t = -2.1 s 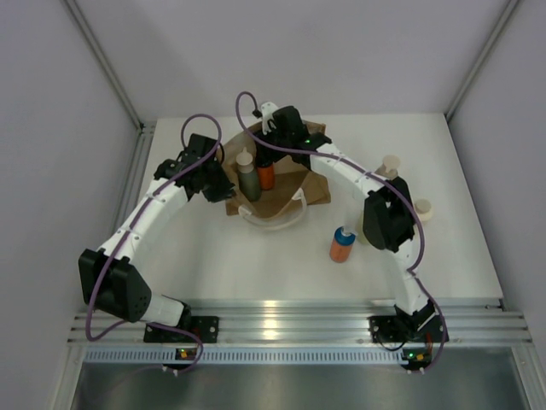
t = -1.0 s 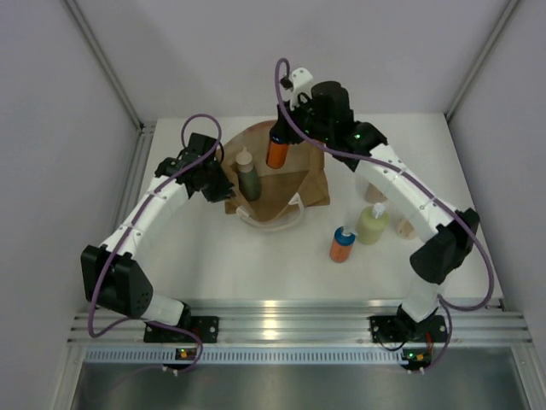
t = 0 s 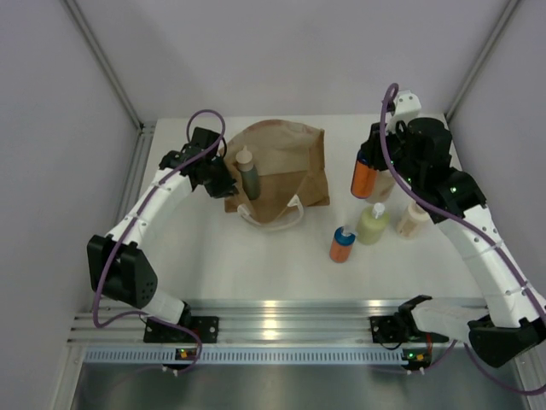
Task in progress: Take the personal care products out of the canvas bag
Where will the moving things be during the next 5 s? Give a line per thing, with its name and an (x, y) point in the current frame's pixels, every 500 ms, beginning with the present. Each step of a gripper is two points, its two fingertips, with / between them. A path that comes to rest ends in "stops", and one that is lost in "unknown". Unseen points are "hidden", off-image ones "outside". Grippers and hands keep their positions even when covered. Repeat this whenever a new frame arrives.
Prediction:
orange bottle with navy top: (365, 172) (354, 189) (349, 200) stops
robot's right gripper: (365, 145)/(373, 143) (358, 168)/(365, 167) (350, 181)/(357, 180) (346, 184)/(355, 182) (342, 177)/(359, 172) (322, 146)/(339, 140) (257, 151)/(273, 145) (237, 157)/(256, 154) (230, 157)/(252, 154) (235, 160)/(248, 156) (241, 164)/(253, 159)

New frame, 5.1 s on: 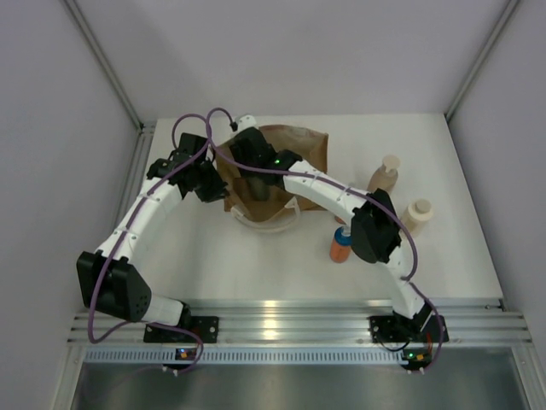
grey-green bottle with beige cap: (256, 177) (263, 163) (291, 154) (362, 171) (399, 206) (404, 245) (389, 257) (381, 259) stops
robot's left gripper: (227, 195)/(228, 194) (227, 195)/(228, 194) (227, 189)/(228, 188) (212, 184)/(235, 170) (191, 161)/(220, 146) (173, 149)/(204, 134) (172, 142)/(203, 126) (173, 142)/(204, 127) (171, 144)/(203, 129) (161, 159)/(193, 144) (133, 188)/(167, 171)
robot's right gripper: (242, 164)/(254, 159) (245, 139)/(259, 133) (274, 122)/(289, 115) (354, 129)/(372, 124) (396, 175)/(415, 173) (394, 217)/(410, 217) (387, 235)/(401, 237) (380, 235)/(394, 237) (366, 222)/(398, 225) (410, 153)/(450, 161) (464, 169)/(514, 178)

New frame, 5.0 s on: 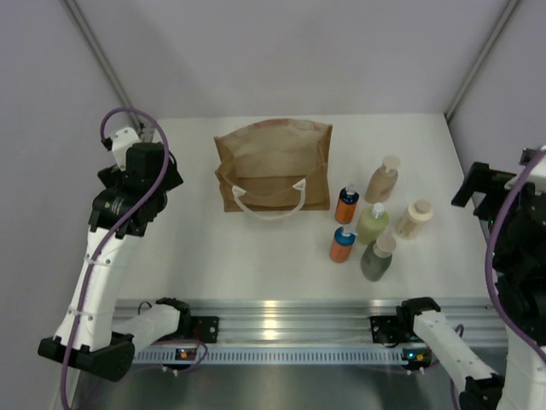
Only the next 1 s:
robot's right gripper: (467, 172)/(517, 181) (444, 192)/(488, 200) (445, 189)/(488, 199)

